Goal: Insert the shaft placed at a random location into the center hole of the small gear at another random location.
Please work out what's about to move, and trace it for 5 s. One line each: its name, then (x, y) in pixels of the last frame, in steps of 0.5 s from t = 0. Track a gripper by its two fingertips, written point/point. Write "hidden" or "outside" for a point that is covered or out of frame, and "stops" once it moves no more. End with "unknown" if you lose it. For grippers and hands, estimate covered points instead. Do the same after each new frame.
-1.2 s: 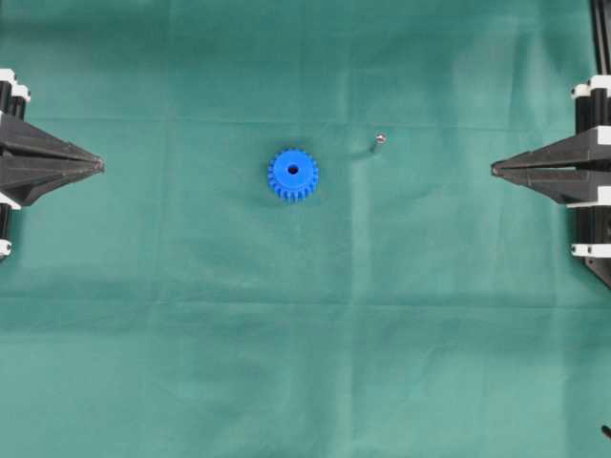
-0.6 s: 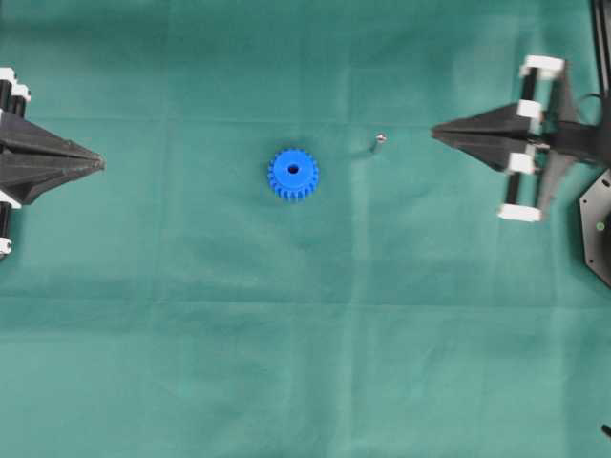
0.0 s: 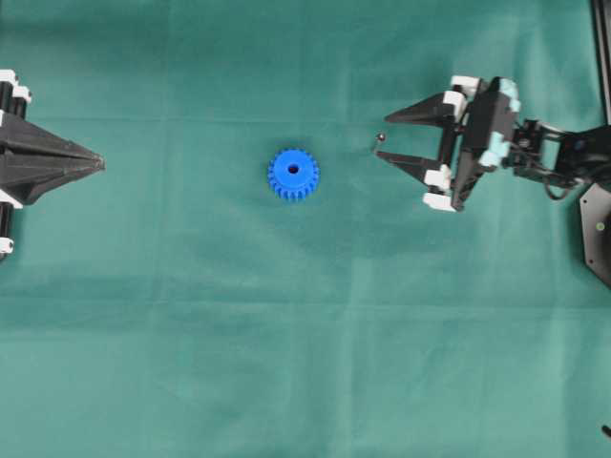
small metal shaft: (379, 143) (379, 143) (379, 143) (384, 130) (361, 132) (318, 147) (307, 153) (297, 159) (290, 163) stops
robot's right gripper: (374, 147)/(387, 104) (365, 143)/(377, 110) (368, 133)/(374, 119) (375, 115)/(381, 100) (355, 123)/(360, 107) (281, 146)/(284, 129) (276, 153)/(280, 137) (276, 157)/(279, 140) (276, 148)/(279, 131) (276, 155)/(279, 139) (276, 155)/(280, 139)

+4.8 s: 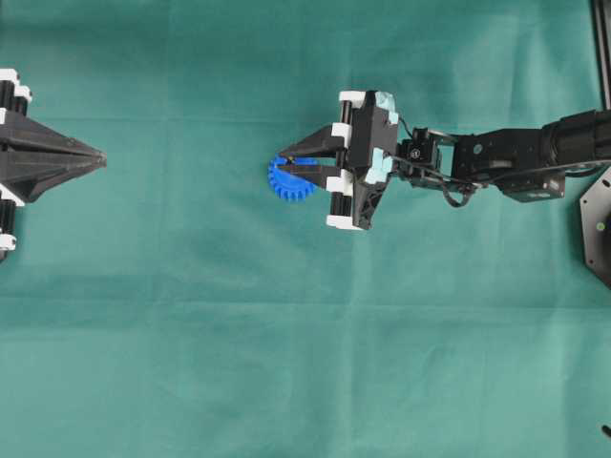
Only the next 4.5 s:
robot's right gripper: (276, 155)/(279, 139) (277, 149)/(280, 132) (279, 155)/(282, 139) (278, 160)/(281, 144) (278, 164)/(282, 149) (275, 177)/(284, 134) (269, 161)/(280, 108) (305, 155)/(316, 99) (395, 163)/(404, 105) unknown

